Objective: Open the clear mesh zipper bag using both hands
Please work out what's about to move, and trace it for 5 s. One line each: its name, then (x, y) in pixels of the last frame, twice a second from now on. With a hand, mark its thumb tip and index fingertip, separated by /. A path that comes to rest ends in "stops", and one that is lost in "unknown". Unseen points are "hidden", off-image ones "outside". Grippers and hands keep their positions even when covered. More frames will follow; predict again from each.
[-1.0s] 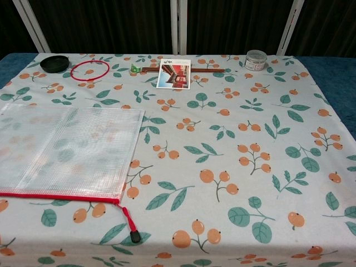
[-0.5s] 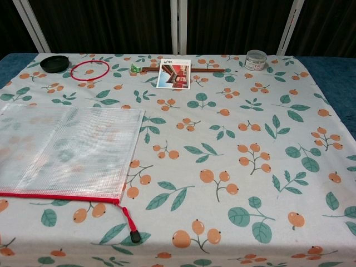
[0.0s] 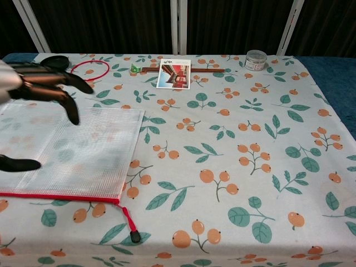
clear mesh bag with red zipper: (55, 149) (55, 149) (55, 149) (55, 149) (55, 149) (51, 141) (46, 130) (38, 118) (38, 120) (38, 119) (43, 114)
left robot hand: (40, 165)/(76, 123) (110, 210)/(133, 190) (113, 227)/(130, 210) (123, 222)/(128, 212) (125, 216)/(126, 211) (118, 180)/(117, 175) (102, 127)/(101, 121) (80, 89)/(76, 82) (76, 81)/(72, 73) (72, 78)/(69, 72) (64, 80)/(61, 73)
right robot hand: outside outside outside outside outside outside (317, 78)/(298, 19) (178, 96)/(121, 42) (112, 93)/(81, 66) (89, 94)/(71, 69) (78, 80)/(67, 61)

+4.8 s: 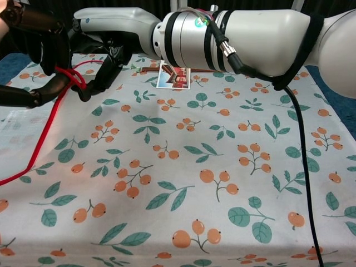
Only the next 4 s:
clear mesh bag with red zipper: (38, 117) (51, 108) (66, 98) (86, 82) (126, 66) (153, 59) (165, 104) (179, 142) (194, 150)
left robot hand: (67, 77)/(65, 70) (60, 86)/(56, 78) (54, 96)/(49, 88) (56, 115)/(52, 110) (56, 150)/(53, 145) (56, 159)/(53, 154) (34, 139)/(33, 106) (17, 123)/(17, 68) outside
right robot hand: (78, 90)/(66, 70) (77, 64)/(70, 49) (78, 39)/(75, 28) (89, 15)/(89, 6) (138, 0)/(133, 0) outside outside (231, 109)/(217, 94) (289, 144)/(234, 90)

